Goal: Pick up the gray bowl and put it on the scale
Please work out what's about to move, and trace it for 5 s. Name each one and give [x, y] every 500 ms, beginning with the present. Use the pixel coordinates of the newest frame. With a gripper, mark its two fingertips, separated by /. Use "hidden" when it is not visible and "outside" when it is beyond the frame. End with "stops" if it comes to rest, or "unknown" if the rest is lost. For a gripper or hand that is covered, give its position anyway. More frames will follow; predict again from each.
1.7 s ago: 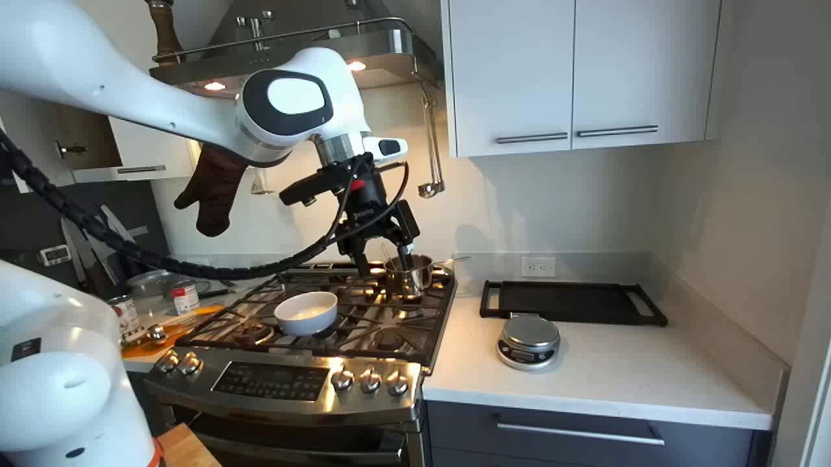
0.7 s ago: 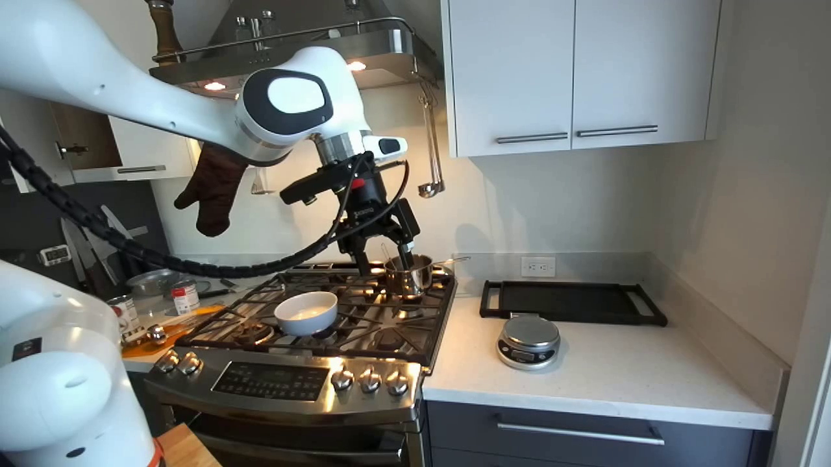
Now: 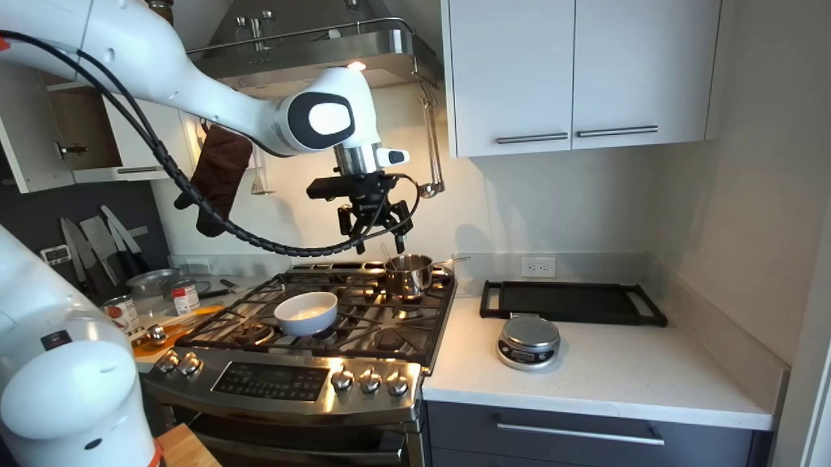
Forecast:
gripper: [401, 253]/[364, 254] [375, 250]/[339, 252] [370, 249]/[334, 252] [360, 242]/[326, 246] [339, 247]/[306, 252] [336, 264]/[305, 269] [330, 286]/[299, 290] [331, 284]/[300, 289] [339, 287]/[309, 294] [343, 297]/[314, 305] [347, 304]/[318, 311]

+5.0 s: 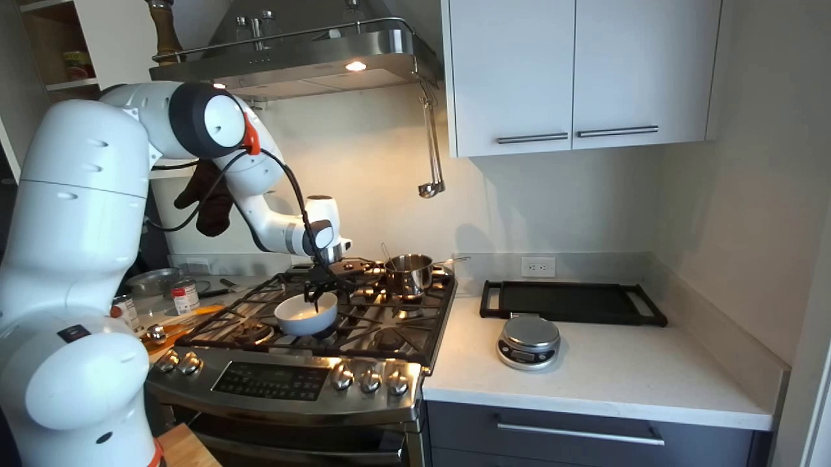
gray bowl: [306, 314] [306, 314] [303, 316] [298, 315] [300, 303] [325, 299] [358, 308] [377, 313] [388, 311] [429, 306] [470, 302]
gripper: [347, 304]/[318, 311] [347, 310]/[324, 315] [336, 314]/[330, 315] [331, 314]/[329, 314] [330, 306]/[328, 306] [353, 306]/[351, 306] [397, 327]/[394, 325] [410, 328]/[407, 327] [410, 329]/[408, 327] [437, 315]/[435, 313] [483, 313]/[482, 312]

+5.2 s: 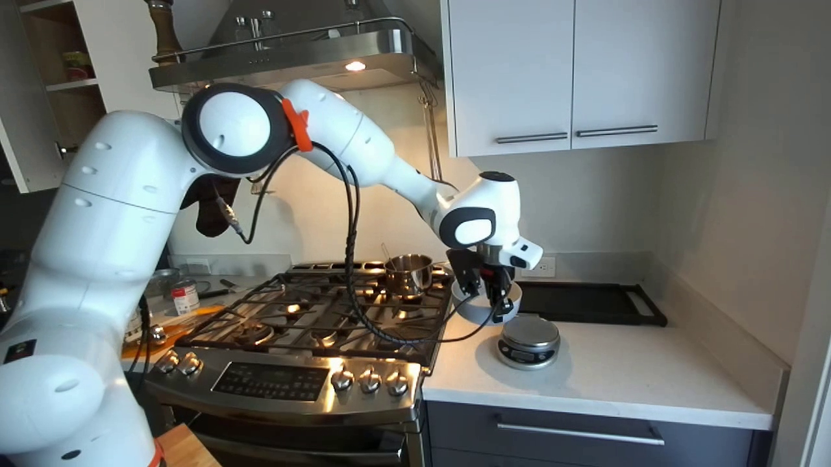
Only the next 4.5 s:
gray bowl: [487, 300] [520, 306] [530, 310] [531, 312] stops
gripper: [498, 322]/[497, 320] [526, 331]/[525, 329] [533, 333]/[532, 331] [533, 335]/[533, 333] [534, 338]/[534, 336] [536, 338]/[535, 334] [541, 335]/[537, 317] [528, 317]/[514, 295] [495, 308]/[472, 292] [468, 293]/[441, 283]

